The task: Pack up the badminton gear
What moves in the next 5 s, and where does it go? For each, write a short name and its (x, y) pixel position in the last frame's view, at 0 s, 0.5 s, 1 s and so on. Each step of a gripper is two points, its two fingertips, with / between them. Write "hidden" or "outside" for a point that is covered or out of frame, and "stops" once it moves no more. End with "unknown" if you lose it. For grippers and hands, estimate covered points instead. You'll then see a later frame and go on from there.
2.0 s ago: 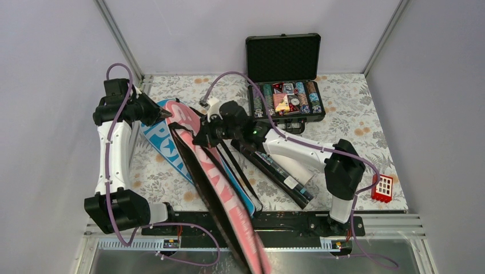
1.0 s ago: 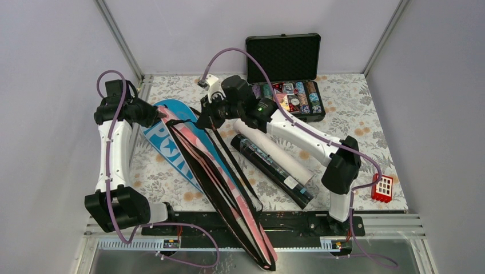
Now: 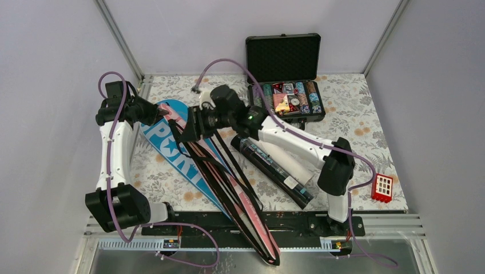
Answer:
pink racket bag: (221, 183) (221, 183) (221, 184) (221, 184) (222, 184) (223, 185) (220, 177) (217, 164) (220, 155) (223, 150) (219, 143)
robot's left gripper: (166, 113)/(167, 112) (168, 111)/(169, 110) (169, 111)/(170, 110) (168, 113)/(169, 112) (168, 112)/(169, 111) (169, 113)/(169, 112) (166, 109)/(166, 108) (162, 100)/(162, 99) (160, 97)/(160, 96) (160, 97)/(161, 96) (153, 95)/(153, 94)
robot's right gripper: (180, 140)/(187, 138) (179, 112)/(185, 111) (178, 121)/(183, 122) (177, 122)/(181, 124) (175, 119)/(177, 122) (177, 123)/(177, 123) (187, 130)/(187, 130) (217, 147)/(217, 147) (245, 165)/(245, 165) (266, 169)/(266, 169) (285, 172)/(285, 172)

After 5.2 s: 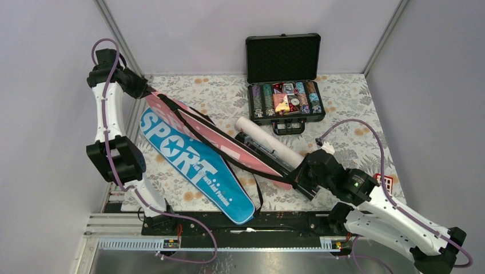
pink racket bag: (217, 141) (203, 135) (196, 128) (201, 125) (210, 131) (208, 131) (202, 133) (198, 133) stops
blue racket bag: (192, 158) (192, 158) (192, 158) (192, 158) (192, 158) (190, 158) (183, 159) (178, 160) stops
black shuttlecock tube: (276, 166) (276, 166) (276, 166) (276, 166) (277, 167) (278, 164) (281, 158) stops
robot's left gripper: (152, 90)/(152, 90) (148, 89)/(149, 88) (136, 78)/(137, 77) (154, 79)/(166, 66) (184, 97)/(205, 90) (206, 143)/(224, 135) (188, 142)/(206, 132) (193, 134)/(211, 126) (191, 122)/(212, 116) (170, 138)/(192, 132) (164, 144)/(186, 136)
robot's right gripper: (291, 175)/(291, 175) (299, 180)/(299, 180) (307, 189)/(309, 189) (289, 169)/(304, 171) (273, 165)/(292, 160) (262, 165)/(272, 152) (290, 161)/(301, 148) (292, 159)/(305, 148) (246, 157)/(257, 154) (245, 162)/(253, 160) (231, 176)/(240, 172)

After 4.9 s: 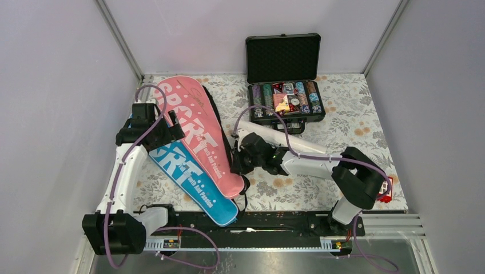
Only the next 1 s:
robot's left gripper: (163, 143)/(184, 135) (186, 132)/(206, 131) (174, 125)/(194, 129)
robot's right gripper: (231, 171)/(233, 170) (257, 155)/(277, 147) (309, 145)/(330, 145)

